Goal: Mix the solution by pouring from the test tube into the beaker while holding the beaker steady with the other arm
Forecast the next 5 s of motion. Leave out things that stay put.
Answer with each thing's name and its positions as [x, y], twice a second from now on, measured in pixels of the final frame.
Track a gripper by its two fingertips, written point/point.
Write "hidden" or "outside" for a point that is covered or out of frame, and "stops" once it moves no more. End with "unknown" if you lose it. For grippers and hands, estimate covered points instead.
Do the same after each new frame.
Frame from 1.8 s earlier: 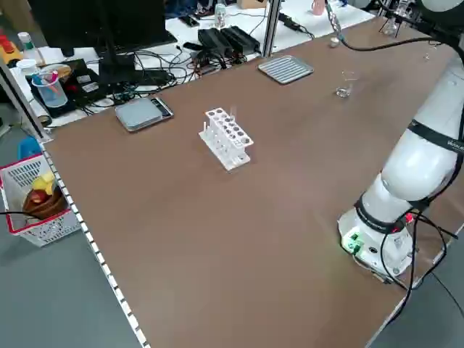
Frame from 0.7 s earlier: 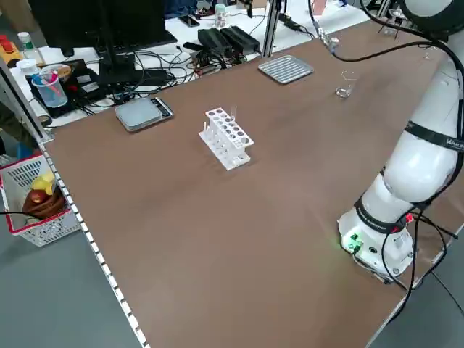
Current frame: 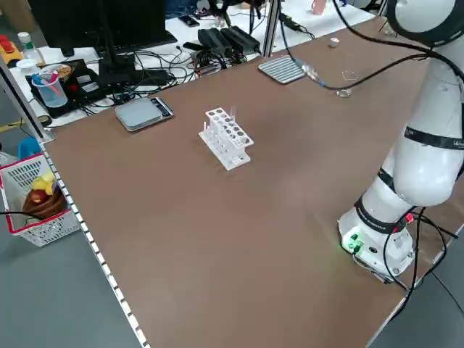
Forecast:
left gripper: [227, 24]/[260, 18] [221, 44]/[250, 45] [215, 65]/[239, 72] [213, 80]/[235, 92] [217, 89]/[239, 100] [220, 98]/[242, 108] [223, 103]/[244, 113] [225, 106]/[244, 117] [225, 108]/[244, 118] [229, 110]/[239, 116] [232, 110]/[237, 113]
right gripper: outside outside outside [371, 39]/[387, 45] [365, 50]/[381, 57] [359, 62]/[375, 69] [355, 67]/[371, 76] [351, 72]/[368, 80] [349, 75]/[366, 83] stops

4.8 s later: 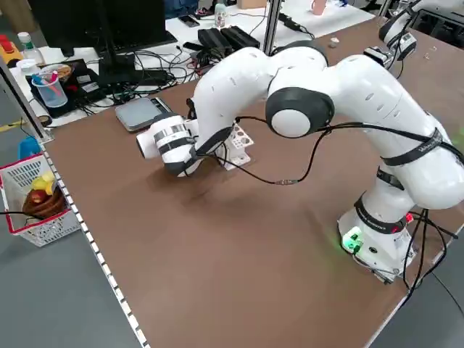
left gripper: [231, 112]/[236, 115] [232, 109]/[237, 112] [233, 106]/[238, 109] [233, 102]/[239, 104] [235, 98]/[240, 101] [235, 96]/[240, 99] [235, 94]/[240, 96] [236, 91]/[241, 94] [246, 72]/[251, 75] [258, 56]/[263, 59] [282, 51]/[287, 54]
right gripper: [347, 77]/[364, 86] [346, 78]/[362, 86] [344, 78]/[361, 87] [342, 79]/[359, 88] [340, 80]/[357, 89] [339, 80]/[356, 90] stops

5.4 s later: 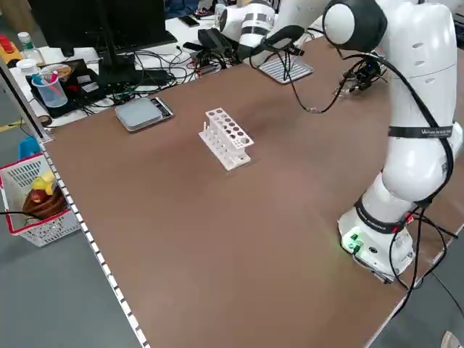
clear glass test tube: [299, 55] [309, 61] [317, 65] [322, 68] [327, 72] [329, 73] [330, 74] stops
left gripper: [300, 48]/[305, 51] [311, 53]/[317, 56] [320, 57]/[325, 60] [325, 61]/[330, 64] [330, 65]/[335, 67] [332, 66]/[337, 70] [334, 67]/[338, 71] [335, 68]/[338, 73] stops

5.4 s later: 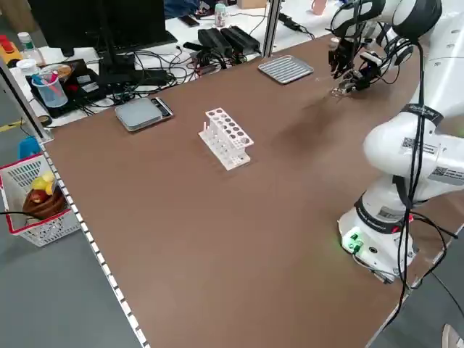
clear glass test tube: [332, 74] [333, 73] [334, 71] [332, 69] [332, 68] [333, 66] [333, 65] [328, 61] [322, 56] [313, 52] [293, 54]
left gripper: [334, 71]/[336, 78] [333, 70]/[335, 76] [333, 70]/[334, 75] [332, 68]/[333, 74] [332, 67]/[333, 73] [332, 67]/[334, 72] [333, 66]/[334, 72] [327, 61]/[330, 67] [319, 55]/[324, 62] [309, 50]/[315, 57] [290, 49]/[296, 54]
right gripper: [339, 84]/[347, 92] [339, 84]/[347, 92] [339, 84]/[347, 92] [339, 84]/[347, 92] [339, 84]/[347, 92] [339, 84]/[347, 92] [339, 83]/[347, 91] [338, 82]/[348, 91] [338, 81]/[350, 90] [339, 79]/[352, 89] [343, 73]/[357, 82]

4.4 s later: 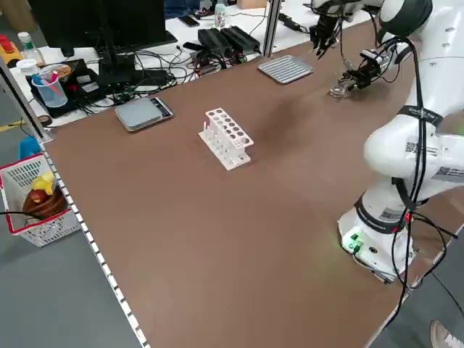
clear glass test tube: [317, 52] [297, 53] [277, 54] [265, 55] hidden hidden hidden hidden hidden hidden hidden
left gripper: [313, 51]/[319, 57] [294, 49]/[300, 55] [275, 47]/[281, 52] [258, 55]/[263, 59] [243, 75]/[248, 79] [238, 86]/[244, 89] [235, 94]/[240, 97] [233, 96]/[238, 99] [232, 97]/[237, 100] [232, 100]/[237, 103] [231, 102]/[236, 105]
right gripper: [338, 80]/[351, 90] [342, 74]/[356, 83] [346, 68]/[361, 77] [352, 58]/[368, 67] [360, 44]/[377, 52] [357, 35]/[368, 41] [354, 28]/[361, 33] outside outside outside outside

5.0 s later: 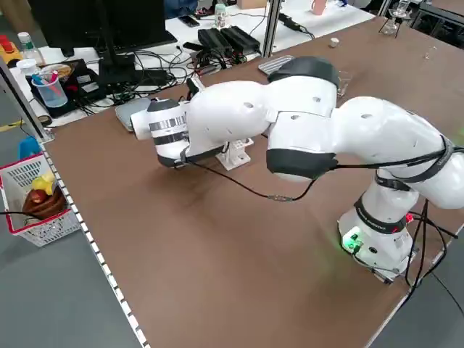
left gripper: [231, 102]/[236, 105] [231, 103]/[236, 106] [231, 104]/[236, 107] [231, 104]/[236, 107] [231, 105]/[236, 108] [231, 107]/[236, 110] [230, 110]/[235, 113] [230, 113]/[235, 115] [228, 112]/[237, 117] [224, 109]/[241, 119] [219, 97]/[240, 108]

